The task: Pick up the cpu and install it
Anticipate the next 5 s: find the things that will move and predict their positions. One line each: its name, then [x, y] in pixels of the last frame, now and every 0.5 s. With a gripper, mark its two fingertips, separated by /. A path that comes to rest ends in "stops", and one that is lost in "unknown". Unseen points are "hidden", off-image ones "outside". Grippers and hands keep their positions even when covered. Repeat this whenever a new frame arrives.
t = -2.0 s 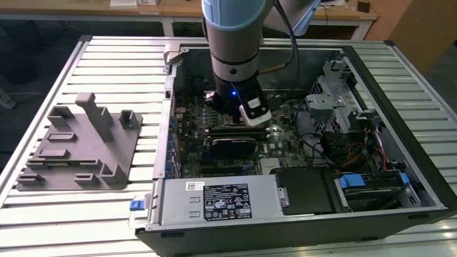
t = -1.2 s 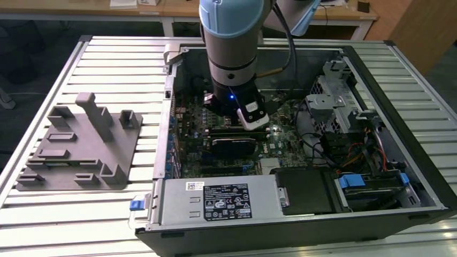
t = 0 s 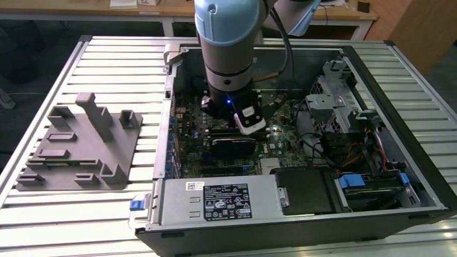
gripper: [231, 124]/[231, 124] [230, 125]/[230, 125] [228, 126]/[228, 126] [227, 126]/[227, 126] [225, 125]/[225, 125] stops

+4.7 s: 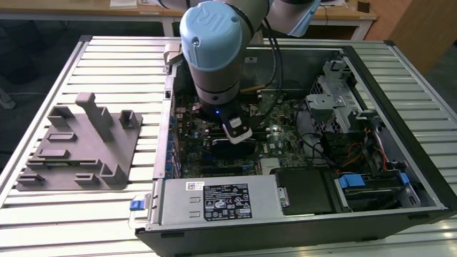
gripper: [223, 125]/[222, 125] [222, 125]/[222, 125] [222, 126]/[222, 126] [222, 126]/[222, 126] [222, 124]/[222, 124] [222, 121]/[222, 121] [222, 119]/[222, 119] [223, 119]/[222, 119] [223, 121]/[223, 121] [227, 120]/[226, 120] [231, 118]/[231, 118]

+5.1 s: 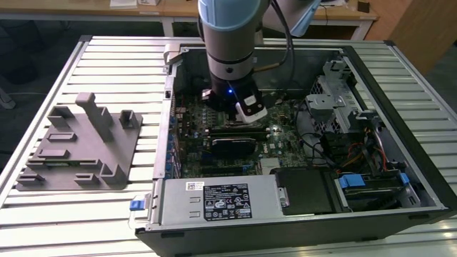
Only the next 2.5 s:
gripper: [232, 117]/[232, 117] [235, 115]/[235, 115] [238, 113]/[237, 113] [240, 113]/[240, 113] stops

